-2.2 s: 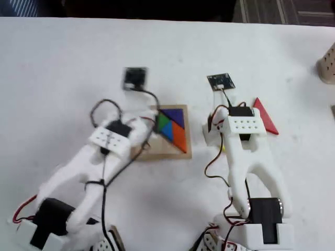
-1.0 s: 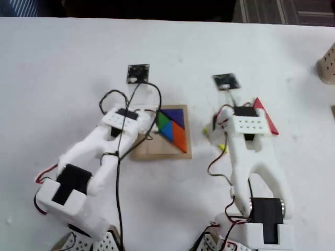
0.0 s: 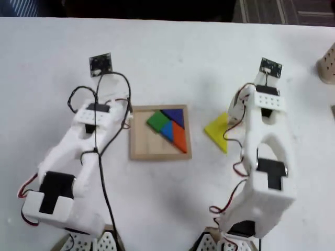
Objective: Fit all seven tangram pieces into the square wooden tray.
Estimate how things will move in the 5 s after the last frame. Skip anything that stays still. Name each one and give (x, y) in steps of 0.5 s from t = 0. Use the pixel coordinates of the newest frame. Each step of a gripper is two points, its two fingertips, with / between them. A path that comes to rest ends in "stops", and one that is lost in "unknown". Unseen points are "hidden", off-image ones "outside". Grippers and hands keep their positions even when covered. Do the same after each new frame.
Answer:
small brown triangle: (235, 120) (234, 120) (234, 120) (233, 121) (233, 121) hidden hidden (154, 120) (157, 120) stops
large yellow triangle: (219, 131) (218, 131) (217, 131) (217, 131) (217, 131) (215, 131) stops
left gripper: (114, 115)/(119, 114) (114, 115)/(119, 114) (114, 115)/(120, 115) (115, 115)/(120, 115) (115, 116)/(120, 116) (102, 113)/(107, 113) (88, 111)/(94, 110) (86, 110)/(91, 109) (86, 110)/(91, 109) (105, 118)/(111, 118) (135, 132)/(141, 133)
right gripper: (233, 120)/(251, 125) (224, 117)/(242, 122) (225, 118)/(241, 123) (225, 119)/(240, 123) (226, 119)/(239, 124) (196, 116)/(208, 117) (166, 113)/(177, 110) (149, 118)/(161, 116) (149, 120)/(165, 118) (169, 111)/(186, 111) (188, 103)/(205, 105)

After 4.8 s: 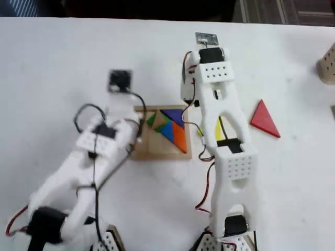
small brown triangle: (159, 120) hidden hidden (158, 119) (156, 118) hidden hidden hidden hidden (149, 113) hidden
left gripper: (125, 125)/(130, 126) (151, 141)/(156, 143) (149, 134)/(154, 135) (143, 131)/(149, 133) (142, 129)/(147, 130) (149, 129)/(155, 131) (152, 130)/(157, 131) (145, 128)/(150, 129) (137, 127)/(142, 127) (134, 126)/(139, 126) (140, 126)/(145, 127)

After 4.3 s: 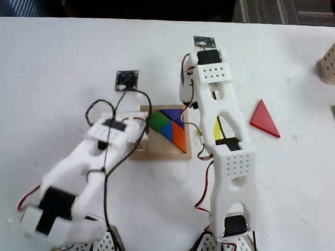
left gripper: (132, 125)/(137, 126) (138, 126)/(143, 127) (143, 127)/(148, 127) (148, 128)/(153, 128) (147, 130)/(152, 131) (122, 121)/(128, 122) (115, 117)/(121, 118) (115, 117)/(120, 118) (115, 117)/(120, 118) (115, 117)/(120, 118) (112, 116)/(119, 117)
right gripper: (187, 105)/(204, 107) (188, 105)/(205, 107) (189, 105)/(206, 107) (191, 105)/(207, 107) (197, 104)/(214, 107) (205, 119)/(223, 121) (200, 132)/(219, 132) (196, 133)/(214, 134) (199, 129)/(218, 132) stops

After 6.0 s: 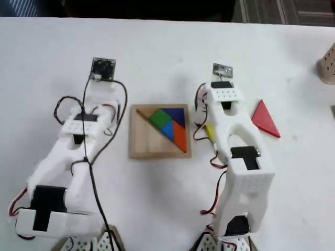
large yellow triangle: (217, 129) (218, 129) (219, 130) (218, 129) (217, 130) (214, 127) (180, 132) (176, 135) (185, 136) stops
left gripper: (104, 114)/(117, 116) (97, 111)/(123, 108) (95, 110)/(125, 106) (95, 110)/(125, 106) (95, 110)/(125, 106) (95, 110)/(125, 106) (93, 110)/(122, 105) (92, 110)/(121, 105) (92, 110)/(119, 105) (113, 122)/(133, 123) (158, 141)/(172, 147)
right gripper: (200, 125)/(219, 129) (202, 124)/(221, 130) (203, 122)/(222, 130) (204, 121)/(224, 129) (204, 122)/(222, 127) (201, 123)/(218, 121) (169, 134)/(185, 128) (162, 135)/(179, 133) (170, 127)/(189, 126) (194, 120)/(215, 121) (218, 115)/(240, 121)

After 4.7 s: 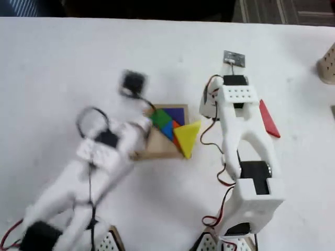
small blue triangle: (169, 130) (169, 130) (169, 130) hidden hidden (158, 134) hidden hidden hidden hidden hidden
orange parallelogram: (180, 136) (180, 136) (180, 136) hidden hidden (167, 136) (173, 137) (175, 137) (177, 137) stops
large yellow triangle: (187, 136) (187, 136) hidden (173, 127) (172, 127) (172, 127) (176, 126) (177, 126) (177, 126) (178, 126) (173, 133)
left gripper: (128, 131)/(143, 134) (179, 149)/(191, 155) (184, 141)/(196, 147) (169, 135)/(178, 139) (154, 138)/(163, 141) (140, 140)/(147, 141) (157, 139)/(163, 141) (158, 136)/(164, 138) (159, 132)/(165, 134) stops
right gripper: (208, 118)/(230, 121) (225, 113)/(246, 121) (225, 113)/(246, 121) (225, 113)/(246, 121) (222, 113)/(243, 121) stops

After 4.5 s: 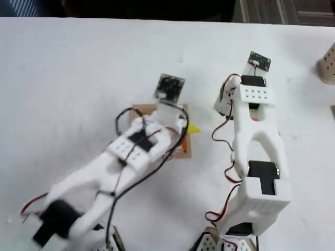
large yellow triangle: (178, 126) (173, 133) (169, 141) (166, 145) (166, 145) (166, 145) (166, 149) (166, 150) (165, 151) stops
left gripper: (160, 129)/(166, 131) (158, 131)/(164, 133) (156, 133)/(162, 135) (156, 132)/(162, 134) (159, 127)/(164, 129) (161, 126)/(166, 128) (162, 130)/(167, 132) (166, 130)/(171, 132) (165, 131)/(170, 134) (163, 134)/(169, 136) (166, 136)/(171, 138)

